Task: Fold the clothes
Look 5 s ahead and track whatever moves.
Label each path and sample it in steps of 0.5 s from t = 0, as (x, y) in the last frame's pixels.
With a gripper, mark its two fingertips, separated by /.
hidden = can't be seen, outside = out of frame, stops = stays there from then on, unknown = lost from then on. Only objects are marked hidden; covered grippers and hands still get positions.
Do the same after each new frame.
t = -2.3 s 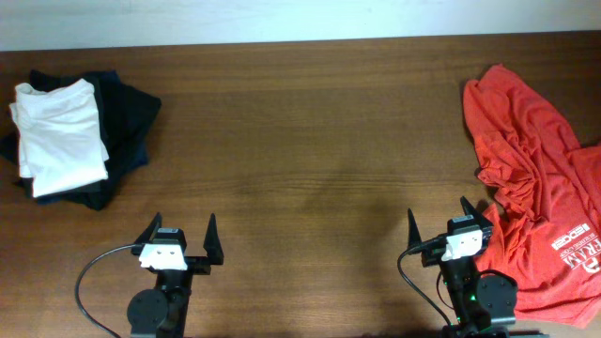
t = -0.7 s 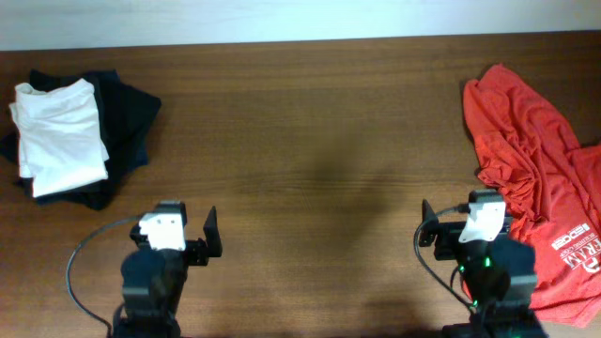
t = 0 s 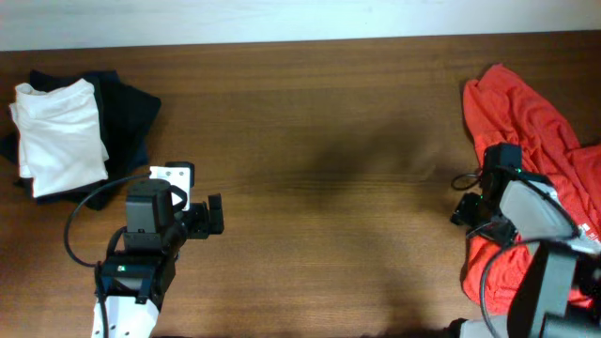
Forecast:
red T-shirt with white lettering: (535, 197) (512, 197) (428, 199) (394, 199) (335, 169) (308, 156) (300, 150) (297, 148) (292, 157) (280, 166) (275, 169)
robot's left gripper: (169, 199)/(218, 198) (169, 199)/(218, 198) (168, 192)/(217, 192) (232, 224)/(266, 214) (245, 174)/(245, 174) (209, 205)/(249, 189) (200, 203)/(207, 200) (248, 238)/(284, 219) (263, 239)/(263, 239) (191, 265)/(191, 265) (192, 262)/(192, 262)
robot's right gripper: (464, 225)/(496, 241) (393, 216)/(394, 217) (306, 201)/(342, 196) (424, 189)/(468, 204) (428, 191)/(473, 206) (430, 192)/(476, 207) (430, 194)/(476, 209) (431, 195)/(476, 209) (431, 195)/(477, 210) (404, 216)/(439, 225) (399, 222)/(402, 222)

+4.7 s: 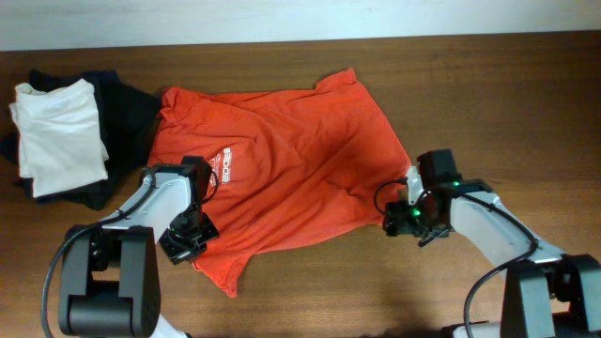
red T-shirt with white lettering: (275, 169) (275, 169) (278, 171) (278, 171) (278, 171) (278, 171) (290, 157) (305, 126) (321, 91) (328, 102) (332, 123)
robot's left gripper: (192, 263)/(192, 263) (192, 262)/(192, 262) (194, 263)/(194, 263) (193, 261)/(193, 261) (194, 261)/(194, 261) (194, 261)/(194, 261) (199, 214)/(199, 214) (87, 133)/(87, 133) (151, 17)/(151, 17) (163, 66)/(163, 66) (212, 257)/(212, 257)
robot's right gripper: (385, 227)/(417, 227) (403, 222)/(403, 222) (463, 208)/(465, 208) (343, 227)/(365, 225) (347, 236)/(366, 236) (371, 237)/(372, 237) (427, 198)/(427, 198) (559, 132)/(560, 132) (517, 37)/(517, 37) (554, 81)/(554, 81) (522, 236)/(522, 236)

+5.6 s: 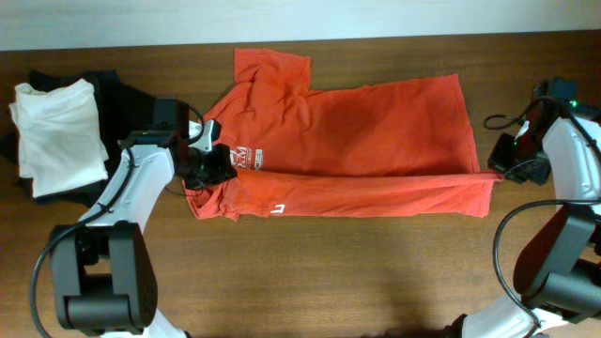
red T-shirt with white lettering: (338, 148) (338, 144) (338, 144) (338, 144) (338, 144) (338, 144) (331, 148) (316, 158) stops
robot's left gripper: (236, 175)/(236, 175) (225, 163)/(231, 160) (221, 193)/(251, 184) (224, 183)/(252, 178) (231, 129)/(231, 129) (183, 187)/(217, 177) (187, 198)/(209, 191) (162, 240)/(185, 227) stops
robot's right gripper: (503, 176)/(503, 176) (494, 150)/(503, 155) (465, 196)/(479, 202) (464, 200)/(478, 205) (464, 200)/(478, 205) (464, 200)/(478, 205) (470, 207)/(484, 213) (468, 194)/(488, 202) (454, 177)/(470, 183) (459, 182)/(460, 182) (458, 164)/(475, 173)

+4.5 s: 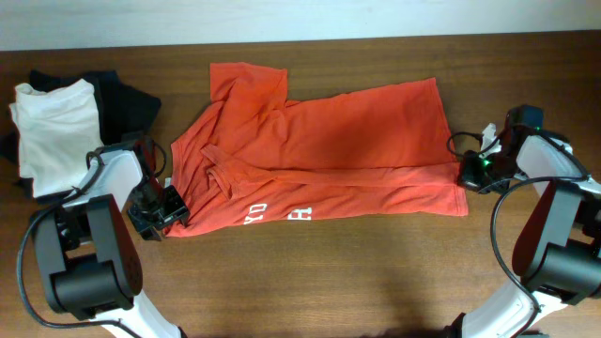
red T-shirt with white lettering: (316, 158) (316, 158) (316, 158) (317, 173) (319, 182) (319, 182) (319, 182) (319, 183) (320, 185) stops
robot's left gripper: (162, 240)/(185, 227) (162, 240)/(185, 227) (162, 240)/(185, 227) (155, 258)/(179, 246) (135, 260)/(169, 243) (180, 113)/(214, 106) (201, 105)/(227, 98) (229, 107)/(229, 107) (225, 128)/(226, 127) (224, 134)/(224, 133) (221, 128)/(221, 128)
robot's right gripper: (459, 184)/(459, 184) (458, 157)/(474, 167) (451, 203)/(456, 205) (477, 226)/(477, 226) (480, 224)/(485, 226) (477, 195)/(504, 207) (477, 195)/(504, 207) (476, 191)/(504, 204) (431, 113)/(458, 121) (425, 105)/(445, 112) (445, 127)/(447, 128)

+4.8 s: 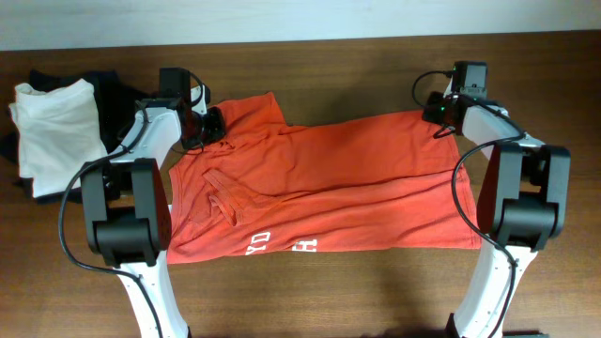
red T-shirt with white lettering: (320, 186) (316, 195) (319, 198) (319, 198) (320, 201) (320, 206) (321, 214) stops
robot's left gripper: (224, 133)/(224, 133) (188, 138)/(188, 138) (188, 159)/(188, 159) (188, 159)/(188, 159) (188, 159)/(188, 159) (188, 159)/(188, 159) (191, 201)/(191, 201) (181, 221)/(199, 215) (221, 194)/(240, 192) (247, 197)/(266, 196) (250, 201)/(250, 201)
robot's right gripper: (437, 113)/(437, 113) (466, 157)/(470, 159) (432, 138)/(450, 143) (426, 136)/(441, 140) (428, 144)/(429, 144) (480, 154)/(480, 154) (488, 203)/(488, 203) (483, 227)/(493, 230) (466, 233)/(475, 237) stops

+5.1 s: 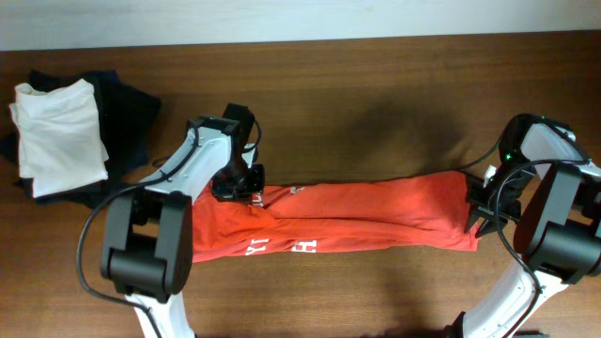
robot's left gripper: (252, 203)/(252, 203) (274, 214)/(274, 214) (251, 187)/(269, 190) (193, 242)/(206, 239) (179, 218)/(202, 209) stops
robot's right gripper: (465, 232)/(475, 237) (465, 232)/(475, 236) (463, 231)/(473, 235) (472, 211)/(489, 218) (454, 215)/(482, 224) (458, 181)/(478, 186) (451, 178)/(469, 181) (458, 188)/(458, 188) (455, 174)/(482, 178) (445, 202)/(469, 202) (454, 203)/(455, 203)

